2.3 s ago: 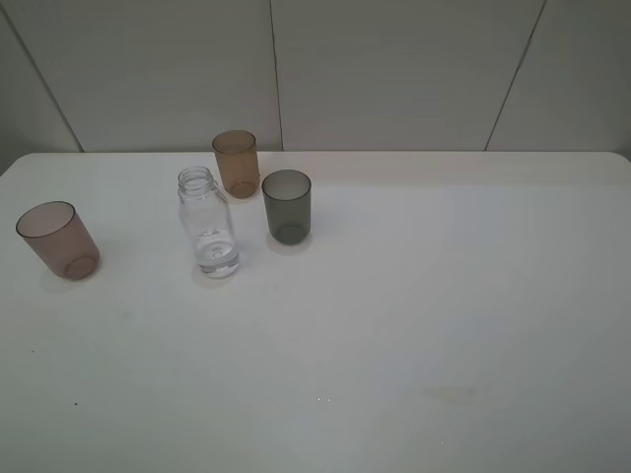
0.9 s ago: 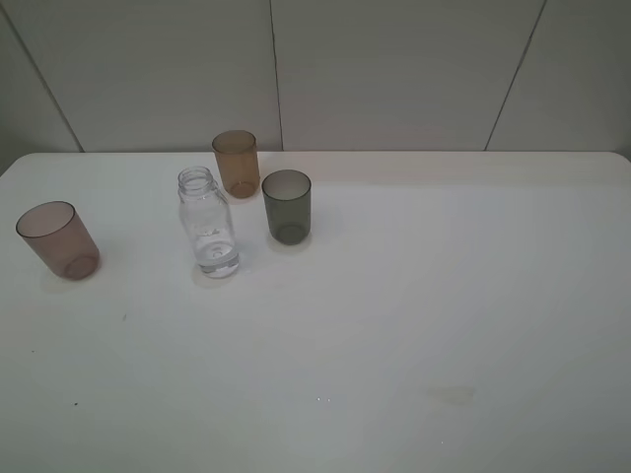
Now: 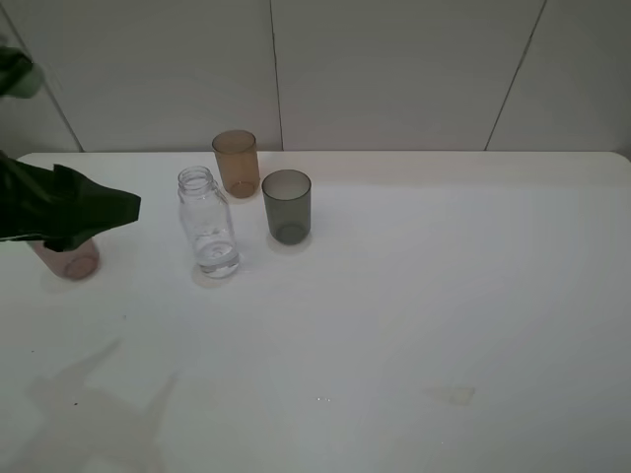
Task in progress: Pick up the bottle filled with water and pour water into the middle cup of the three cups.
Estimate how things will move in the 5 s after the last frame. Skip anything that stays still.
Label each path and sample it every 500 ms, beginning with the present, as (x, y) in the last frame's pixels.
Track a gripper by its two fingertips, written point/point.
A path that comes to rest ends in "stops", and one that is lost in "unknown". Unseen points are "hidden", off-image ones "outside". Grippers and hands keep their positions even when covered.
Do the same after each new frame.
clear plastic bottle: (208, 224) (208, 224) (208, 224) (208, 224) (208, 224) (208, 224) (214, 220) (218, 218) (219, 218) (212, 202) (191, 166)
black robot gripper: (139, 207)/(79, 180) (187, 226)/(130, 204) (199, 222)/(141, 203) (217, 249)/(164, 228) (239, 235)/(185, 216) (247, 237)/(195, 219) (253, 233)/(201, 215) (252, 229)/(206, 214) (249, 229)/(208, 215) (245, 213)/(202, 200) (231, 179)/(184, 166)

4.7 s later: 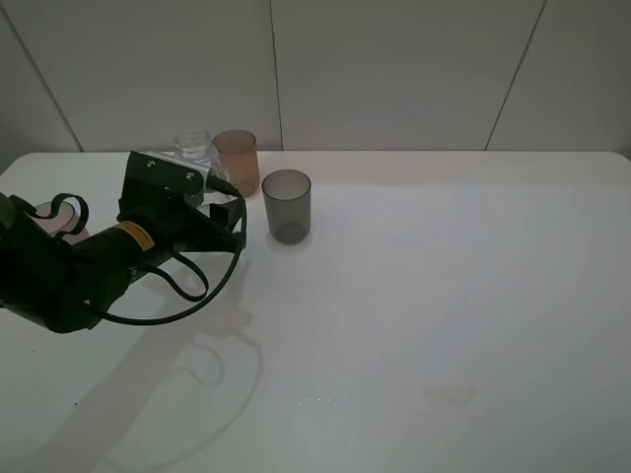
clear plastic bottle: (208, 192) (181, 151) (141, 106) (95, 73) (80, 72) (81, 75) (86, 79) (106, 91) (135, 107) (145, 115) (147, 123)
black robot gripper: (243, 204)/(199, 191) (224, 165)/(175, 152) (185, 123)/(133, 108) (131, 90)/(79, 70) (113, 90)/(68, 62) (109, 93)/(71, 58) (110, 95)/(79, 56) (127, 105)/(104, 64) (151, 120)/(138, 78) (158, 128)/(150, 85) (158, 136)/(155, 93)

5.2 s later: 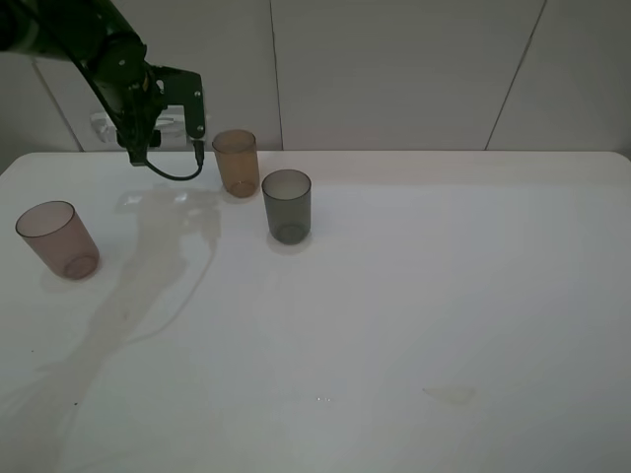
clear plastic bottle: (148, 125) (157, 120) (162, 115) (161, 107) (159, 99) (158, 92) (158, 86) (160, 80) (163, 78) (165, 77) (171, 77)
black robot gripper: (158, 139)/(157, 96) (164, 135)/(168, 93) (167, 132)/(175, 90) (163, 128)/(174, 86) (159, 123)/(174, 80) (156, 118)/(175, 70) (155, 111)/(178, 61) (157, 104)/(183, 54) (159, 102)/(188, 51) (162, 102)/(192, 52) (169, 103)/(196, 52)

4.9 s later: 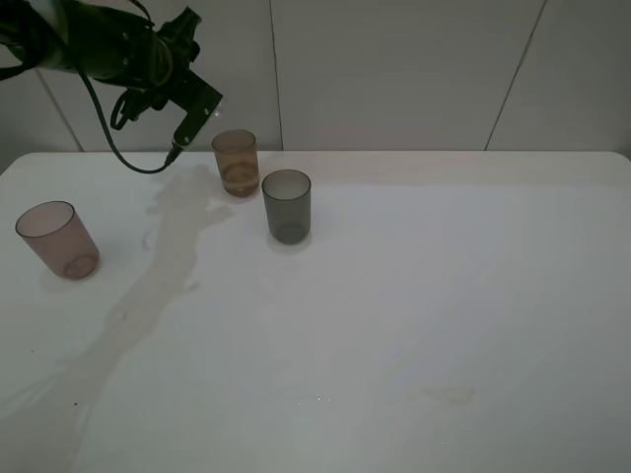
clear plastic bottle: (168, 77) (183, 71) (208, 57) (213, 138) (229, 190) (229, 221) (220, 230) (210, 235) stops
black robot gripper: (164, 102)/(195, 52) (189, 97)/(196, 46) (227, 75)/(190, 44) (247, 158)/(205, 135) (261, 211)/(213, 187) (259, 243)/(209, 217) (254, 234)/(201, 205) (252, 209)/(196, 180) (217, 140)/(156, 110) (70, 112)/(28, 81) outside

